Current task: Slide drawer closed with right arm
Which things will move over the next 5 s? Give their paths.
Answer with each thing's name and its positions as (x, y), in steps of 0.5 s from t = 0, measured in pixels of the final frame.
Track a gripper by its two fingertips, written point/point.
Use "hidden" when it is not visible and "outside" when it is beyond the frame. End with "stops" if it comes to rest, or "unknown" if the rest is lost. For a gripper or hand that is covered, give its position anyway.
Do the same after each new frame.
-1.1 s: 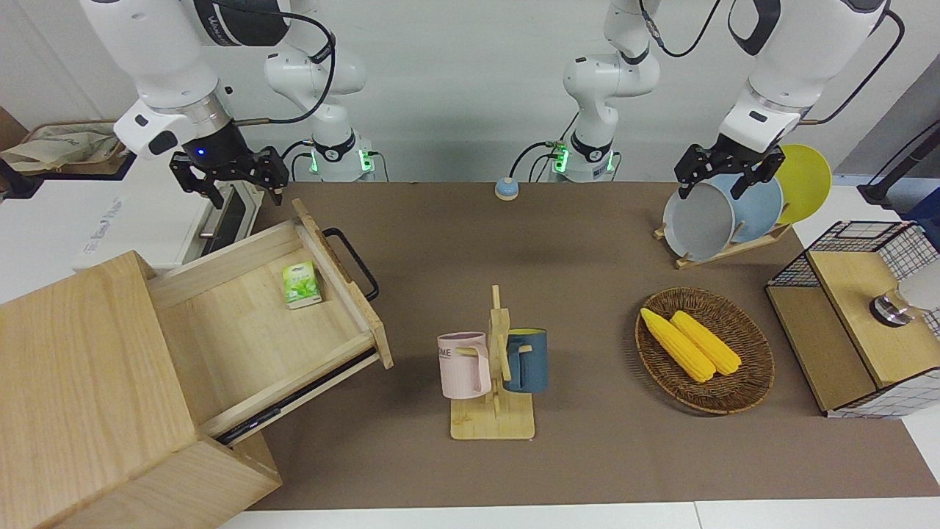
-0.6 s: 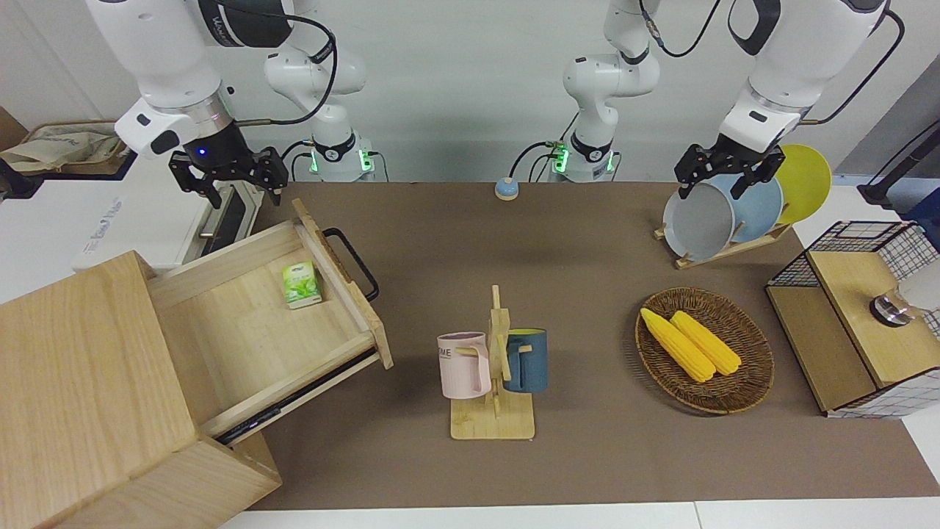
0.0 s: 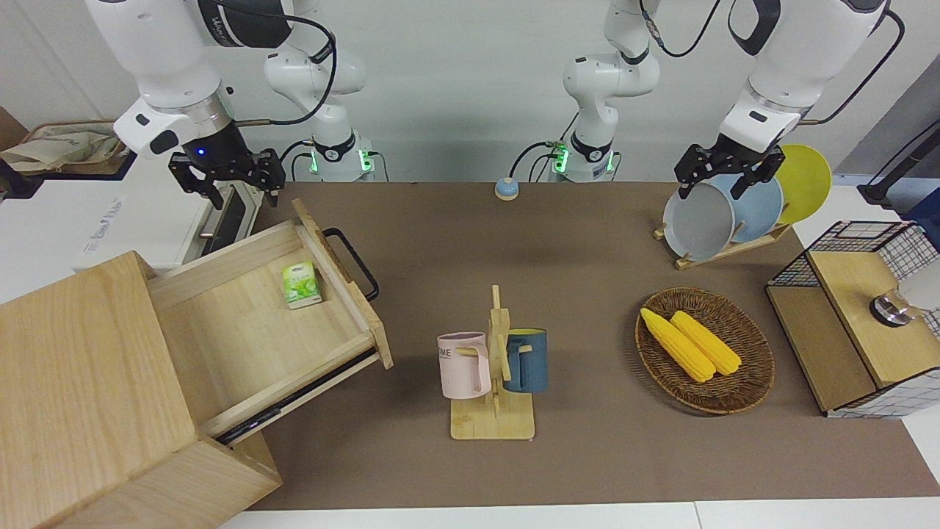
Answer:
robot's right gripper: (223, 205)/(273, 203) (247, 208)/(255, 208) (256, 207)/(257, 207) (281, 193)/(282, 193) (341, 181)/(341, 181) (387, 170)/(388, 170) (405, 189)/(405, 190) (411, 214)/(411, 215) (410, 242)/(410, 242) (402, 268)/(403, 268) (380, 283)/(380, 283)

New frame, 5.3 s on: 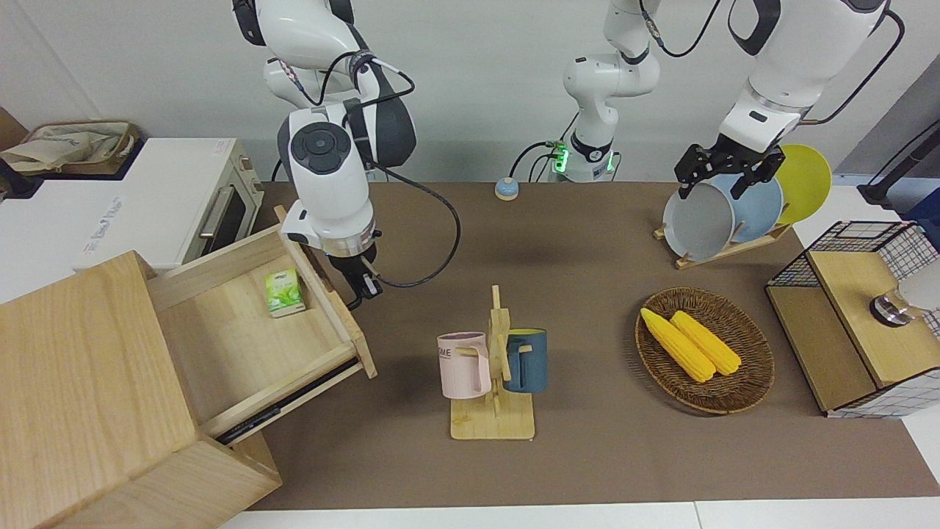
wooden drawer with black handle: (245, 335) (215, 351) (185, 367) (156, 382) (129, 396) (116, 403) stops
small green box: (285, 292) (254, 307) (224, 322) (194, 337) hidden hidden hidden hidden hidden hidden hidden
robot's right gripper: (365, 291)/(365, 292) (333, 303)/(333, 303) (303, 316)/(303, 316) (276, 320)/(276, 321) (245, 323)/(245, 323) (231, 324)/(231, 325) (233, 325)/(234, 325) (287, 317)/(287, 317) (311, 269)/(311, 270) (305, 211)/(306, 211) (283, 199)/(283, 199)

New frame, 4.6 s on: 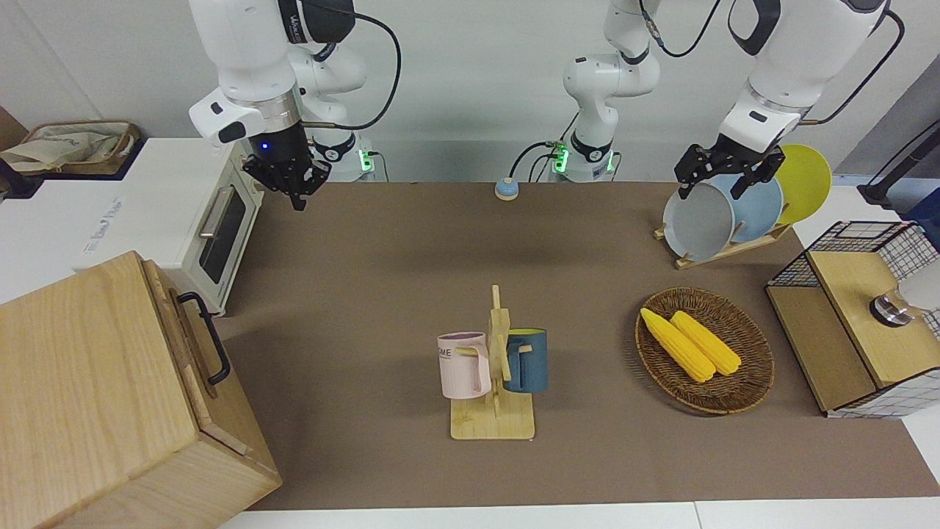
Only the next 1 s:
robot's right gripper: (300, 206)/(301, 206) (282, 199)/(283, 199) (259, 198)/(295, 196)

